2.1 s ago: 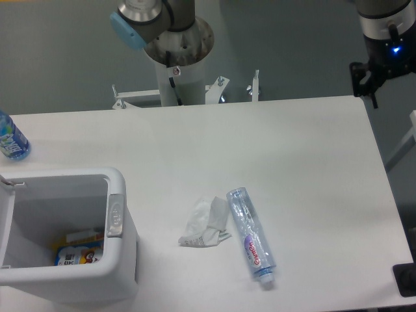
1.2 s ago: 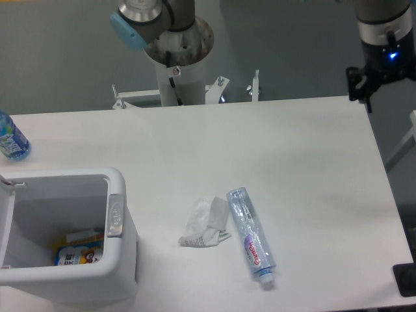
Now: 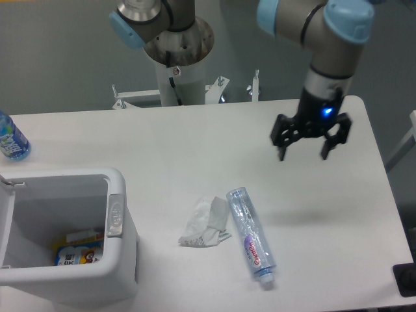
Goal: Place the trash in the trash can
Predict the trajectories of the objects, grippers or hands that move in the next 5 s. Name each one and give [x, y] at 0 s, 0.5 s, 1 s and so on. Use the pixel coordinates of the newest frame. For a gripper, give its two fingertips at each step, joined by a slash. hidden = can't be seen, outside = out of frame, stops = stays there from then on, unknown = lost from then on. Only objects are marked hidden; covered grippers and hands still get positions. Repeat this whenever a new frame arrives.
crumpled white plastic wrapper: [206, 225] [206, 225] [206, 225] [206, 225] [206, 225] [207, 225] [208, 229] [213, 235] [231, 236] [251, 236] [226, 236]
gripper: [319, 158]/[280, 159] [270, 179]/[233, 175] [245, 194]/[210, 188] [233, 200]/[199, 193] [234, 201]/[200, 194] [231, 203]/[211, 200] [222, 202]/[220, 202] [227, 207]/[227, 207] [246, 220]/[246, 220] [284, 216]/[284, 216] [232, 190]/[232, 190]

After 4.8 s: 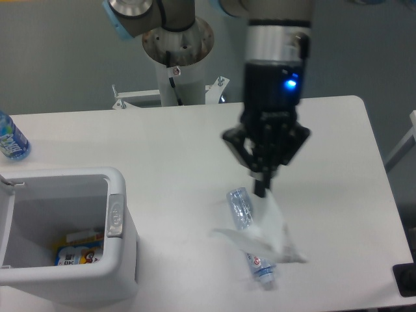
crumpled white plastic wrapper: [265, 235] [148, 238] [60, 233] [30, 224] [86, 239] stops
gripper: [266, 192]/[266, 192] [151, 193]/[151, 193] [79, 192]/[79, 192] [75, 187]/[38, 183] [117, 172]/[60, 173] [195, 161]/[141, 175] [309, 133]/[260, 152] [326, 137]/[286, 155] [325, 195]/[290, 210] [318, 243]/[284, 258] [299, 263]/[265, 276]

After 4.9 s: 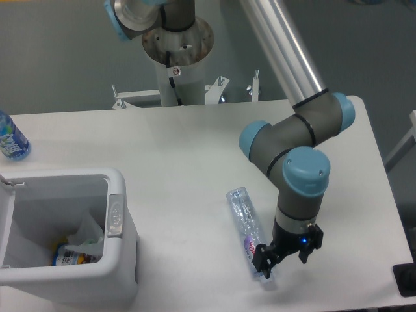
clear plastic water bottle: [251, 234] [251, 234] [251, 234] [251, 234] [251, 234] [251, 234] [251, 234] [253, 233] [255, 231] [264, 227] [270, 224]
gripper: [302, 261]/[268, 275] [302, 268]/[268, 282] [297, 272]/[263, 286] [294, 271]/[259, 285] [291, 271]/[259, 284] [294, 272]/[263, 284] [285, 275]/[266, 283] [281, 275]/[269, 279] [282, 275]/[270, 279] [300, 271]/[288, 276] [300, 273]/[289, 277]

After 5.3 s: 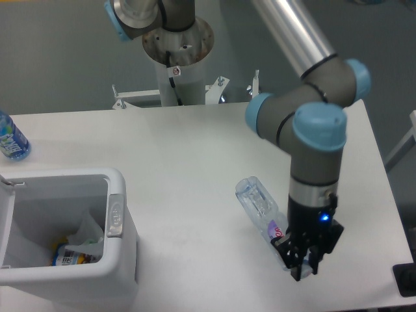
clear plastic water bottle: [271, 224] [274, 214] [213, 203] [152, 202] [111, 211] [70, 220] [73, 232] [76, 244] [78, 247] stops
gripper: [310, 271]/[298, 275] [330, 256]/[315, 261] [256, 247]/[236, 250] [151, 239]/[126, 238] [81, 254]/[57, 252] [64, 267]/[41, 265] [68, 282]/[43, 279] [89, 282]/[23, 275] [111, 271]/[39, 266] [298, 239]/[239, 254] [364, 175]/[316, 197]

